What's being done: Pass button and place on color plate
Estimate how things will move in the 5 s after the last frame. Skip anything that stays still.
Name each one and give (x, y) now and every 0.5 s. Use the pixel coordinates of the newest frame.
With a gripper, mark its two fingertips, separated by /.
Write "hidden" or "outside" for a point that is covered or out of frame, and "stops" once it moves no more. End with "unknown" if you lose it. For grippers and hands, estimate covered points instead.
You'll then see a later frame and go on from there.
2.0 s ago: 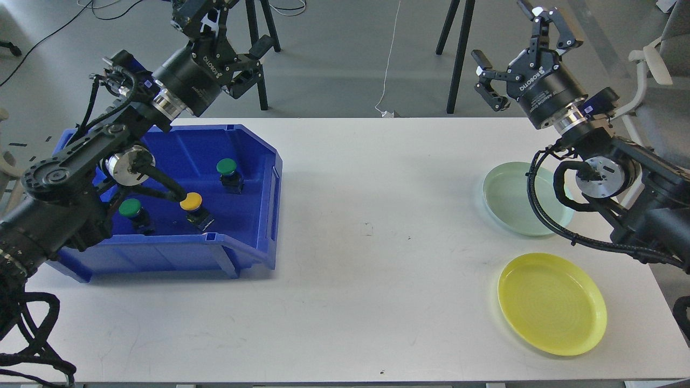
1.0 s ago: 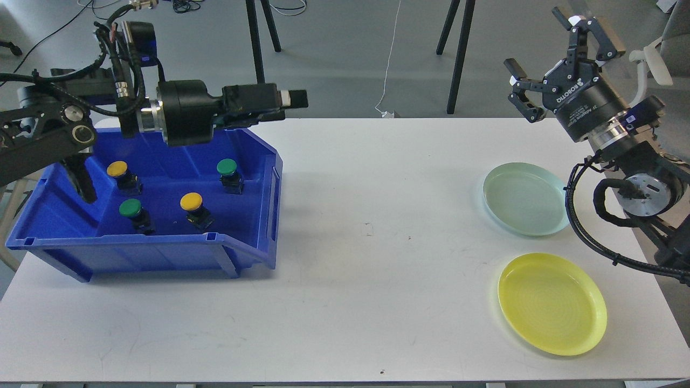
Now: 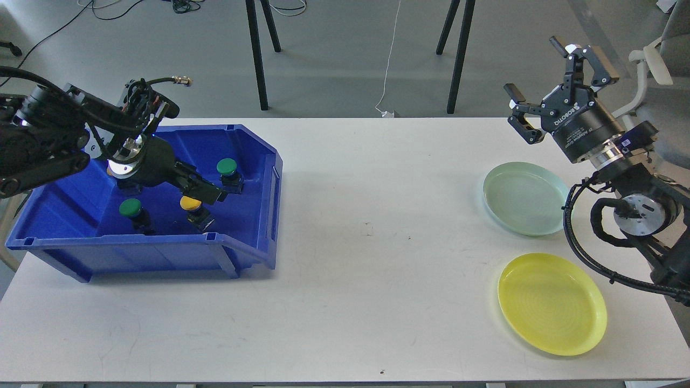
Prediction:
yellow-capped push button: (196, 211) (196, 211) (196, 211) (196, 211) (191, 221) (191, 221) (191, 221) (191, 220) (189, 217) (186, 205) (258, 22)
robot's left gripper: (220, 194)/(189, 174) (214, 204)/(183, 186) (206, 206)/(189, 197) (197, 197)/(194, 196) (196, 198)/(183, 191) (205, 201)/(179, 189) (203, 210)/(176, 197) (197, 217)/(171, 206) (184, 214)/(173, 210) (176, 212)/(170, 210) (251, 8)/(245, 10)
robot's right gripper: (553, 39)/(510, 82) (554, 43)/(511, 86) (557, 49)/(514, 91) (558, 53)/(515, 95) (556, 57)/(514, 98) (556, 59)/(514, 100) (556, 62)/(514, 102) (556, 63)/(514, 104) (555, 66)/(513, 106) (557, 67)/(515, 107) (598, 54)/(550, 92)

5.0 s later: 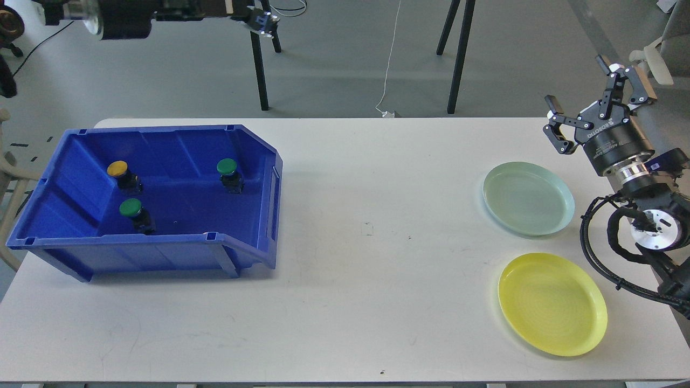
yellow-capped push button: (254, 18) (333, 84) (348, 100) (348, 100) (348, 100) (350, 100) (375, 101) (556, 215) (570, 285) (547, 318) (544, 325)
robot's left gripper: (239, 13)/(233, 14) (325, 89)/(323, 95) (335, 102)/(334, 109) (335, 102)/(334, 110) (335, 103)/(333, 110) (331, 92)/(327, 124) (324, 85)/(322, 121) (326, 87)/(324, 123) (327, 89)/(325, 125) (326, 89)/(324, 125) (224, 81)/(207, 99)
robot's right gripper: (598, 56)/(550, 94) (492, 70)/(467, 110) (404, 91)/(393, 126) (371, 81)/(361, 118) (348, 81)/(345, 93) (347, 88)/(347, 88) (382, 93)/(382, 93) (575, 207)/(575, 207) (575, 271)/(578, 284) (576, 270)/(580, 299) (649, 157)/(618, 193)

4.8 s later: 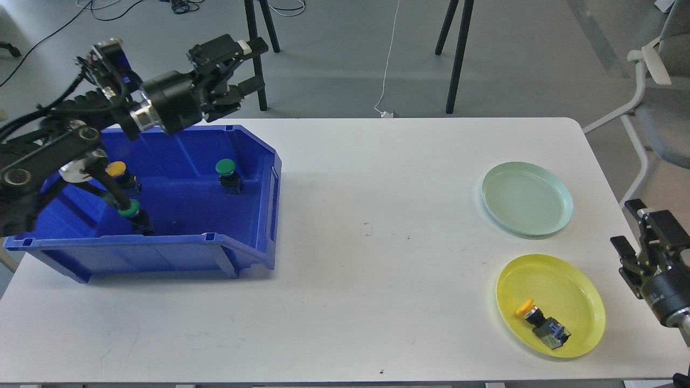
green-capped push button: (137, 217) (137, 217) (137, 217) (137, 217) (137, 217) (142, 217) (149, 218) (220, 113) (307, 111) (343, 154) (340, 155)
robot's left gripper: (260, 51)/(259, 87) (159, 180)/(126, 166) (147, 199)/(113, 186) (147, 218)/(114, 207) (147, 222)/(118, 214) (154, 219)/(127, 212) (150, 217)/(145, 216) (158, 109)/(154, 109) (317, 130)/(316, 133) (336, 151)/(334, 155) (334, 152)/(333, 155)
robot's right gripper: (630, 203)/(616, 237) (647, 140)/(605, 175) (643, 154)/(602, 189) (641, 166)/(602, 200) (641, 169)/(602, 203) (642, 172)/(603, 206) (643, 173)/(604, 206) (643, 170)/(604, 204) (584, 76)/(542, 116) (383, 124)/(365, 163) (354, 136)/(338, 170)

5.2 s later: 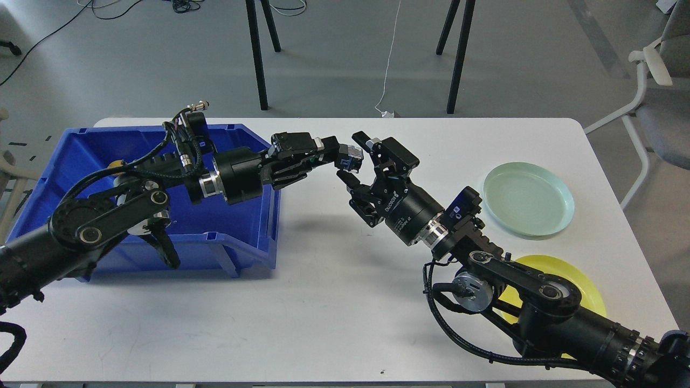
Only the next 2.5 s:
green-capped push button: (340, 155) (345, 152) (367, 143) (503, 154) (556, 181) (533, 178)
robot's left gripper: (333, 153)/(332, 156) (333, 147)/(329, 161) (322, 124)/(318, 155) (321, 123)/(317, 155) (321, 123)/(317, 155) (313, 115)/(314, 150)
robot's right gripper: (351, 138)/(340, 164) (341, 147)/(341, 147) (369, 141)/(369, 141) (546, 147)/(546, 147) (588, 173)/(582, 200) (611, 112)/(585, 148)

